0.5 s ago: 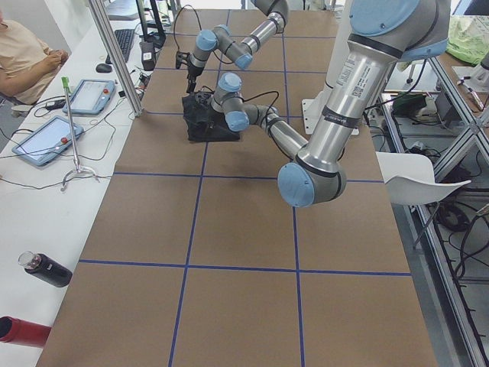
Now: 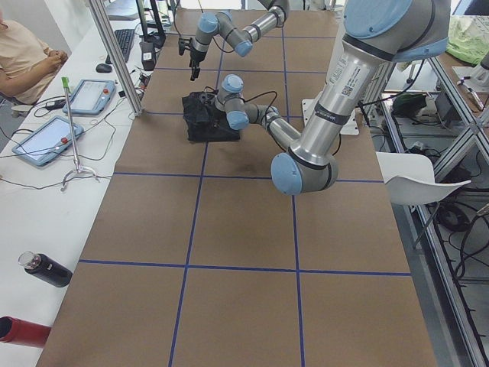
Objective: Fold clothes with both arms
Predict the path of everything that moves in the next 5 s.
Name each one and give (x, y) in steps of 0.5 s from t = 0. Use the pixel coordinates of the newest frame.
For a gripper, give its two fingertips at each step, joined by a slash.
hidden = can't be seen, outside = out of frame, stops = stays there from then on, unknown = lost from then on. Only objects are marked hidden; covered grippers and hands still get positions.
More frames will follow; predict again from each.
robot's left gripper: (211, 133)/(214, 119) (208, 127)/(210, 119) (203, 118)/(203, 117) (178, 115)/(178, 115) (167, 119)/(168, 116) (172, 124)/(178, 110) (179, 134)/(191, 122) (174, 182)/(188, 166) (187, 251)/(197, 228) (226, 275)/(231, 247) (230, 266)/(235, 239)
robot's right gripper: (192, 80)/(191, 68) (194, 77)/(193, 65) (195, 78)/(193, 66) (195, 78)/(194, 66) (196, 79)/(194, 67) (196, 71)/(195, 60) (209, 44)/(206, 34) (230, 18)/(226, 10) (253, 10)/(251, 3) stops

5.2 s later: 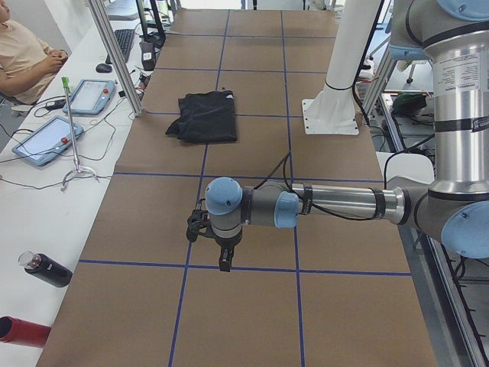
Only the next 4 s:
robot's left gripper: (228, 265)/(233, 238) (225, 264)/(231, 237) (223, 270)/(229, 243) (224, 272)/(230, 245) (225, 275)/(231, 248) (228, 280)/(233, 253) (227, 280)/(233, 253) (226, 278)/(231, 251) (224, 277)/(230, 250)

